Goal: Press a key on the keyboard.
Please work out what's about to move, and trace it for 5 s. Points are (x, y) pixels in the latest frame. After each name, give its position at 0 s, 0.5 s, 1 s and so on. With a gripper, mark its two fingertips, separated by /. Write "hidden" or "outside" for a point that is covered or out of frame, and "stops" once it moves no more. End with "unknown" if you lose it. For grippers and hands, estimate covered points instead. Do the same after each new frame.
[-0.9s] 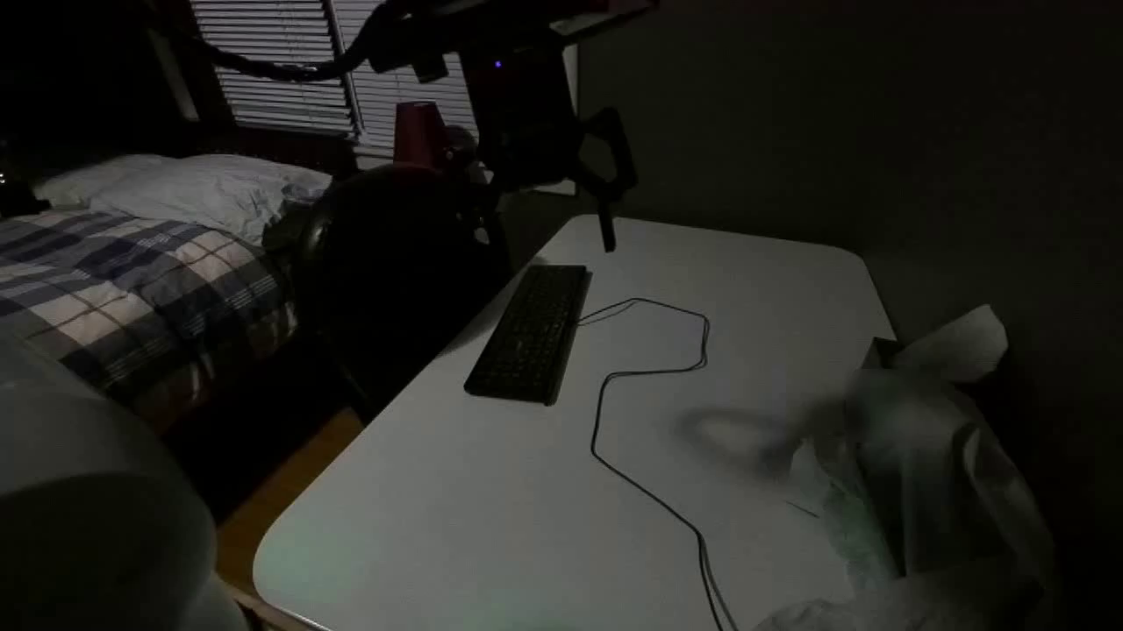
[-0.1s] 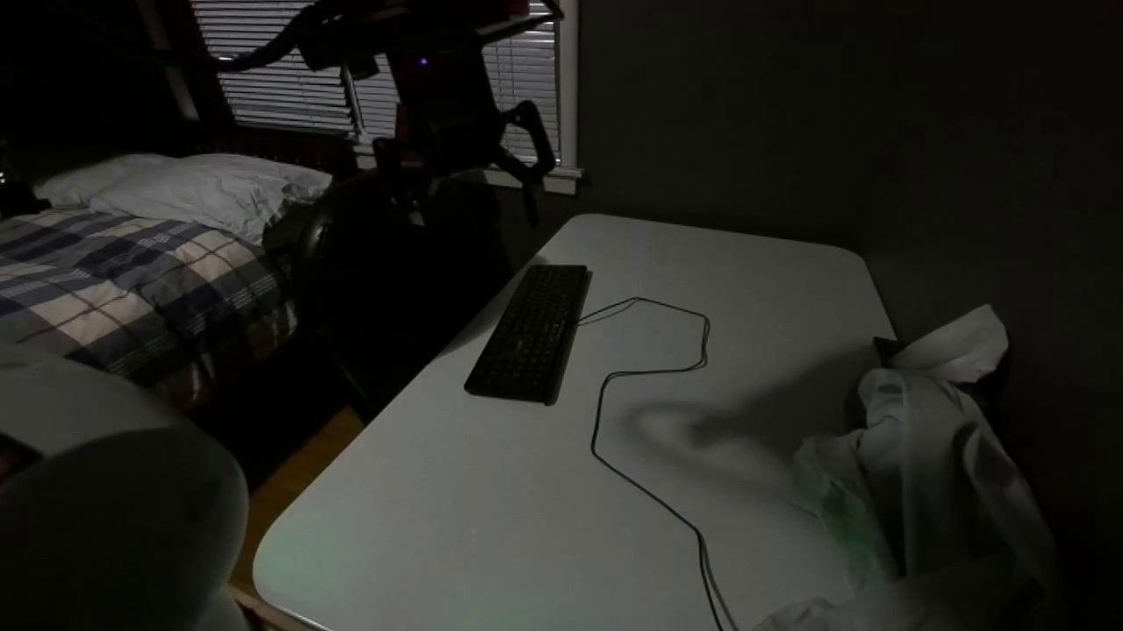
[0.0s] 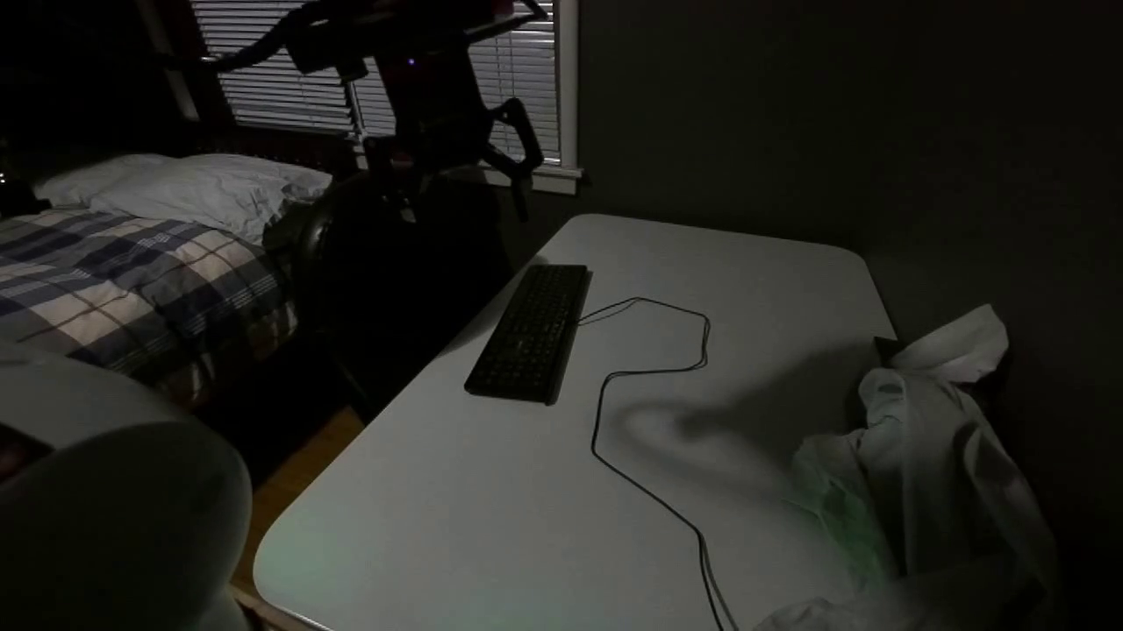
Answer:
gripper: (525, 221)/(440, 243) (502, 220)/(433, 244) (496, 260)/(432, 282) (498, 253)/(434, 276) (504, 283)/(454, 305) (493, 328)/(478, 334) (494, 356)/(493, 356) (505, 370)/(504, 370) (511, 381)/(511, 381) stops

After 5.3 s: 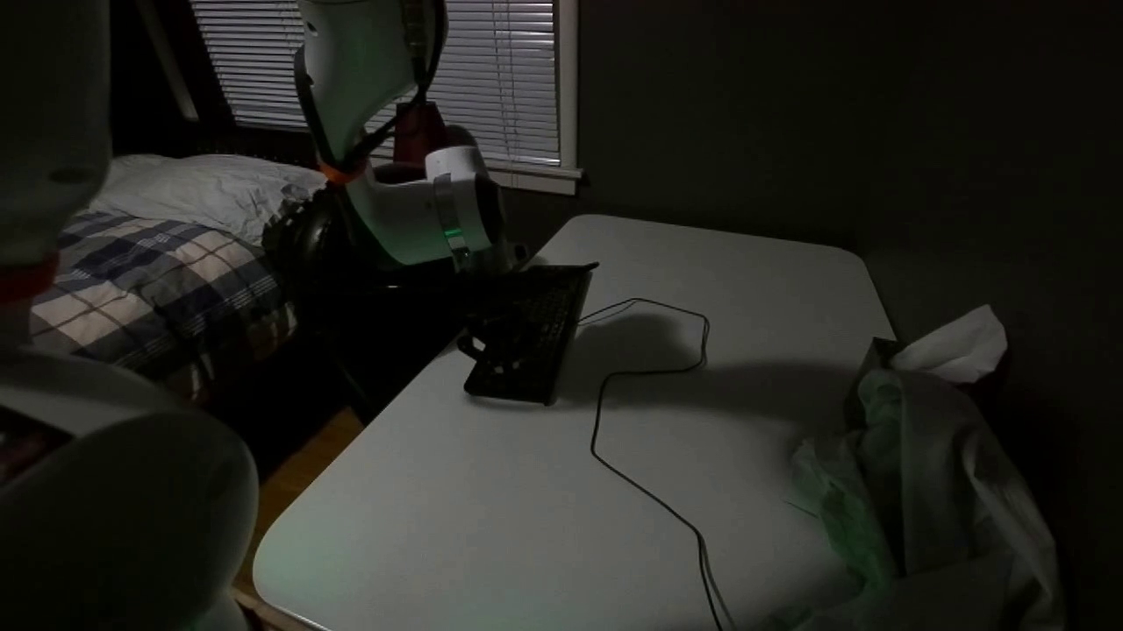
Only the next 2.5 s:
gripper: (513, 383)/(512, 383) (513, 383)/(512, 383) (517, 360)/(516, 361) (503, 299)/(472, 302) (500, 252)/(440, 246) (498, 247)/(439, 241)

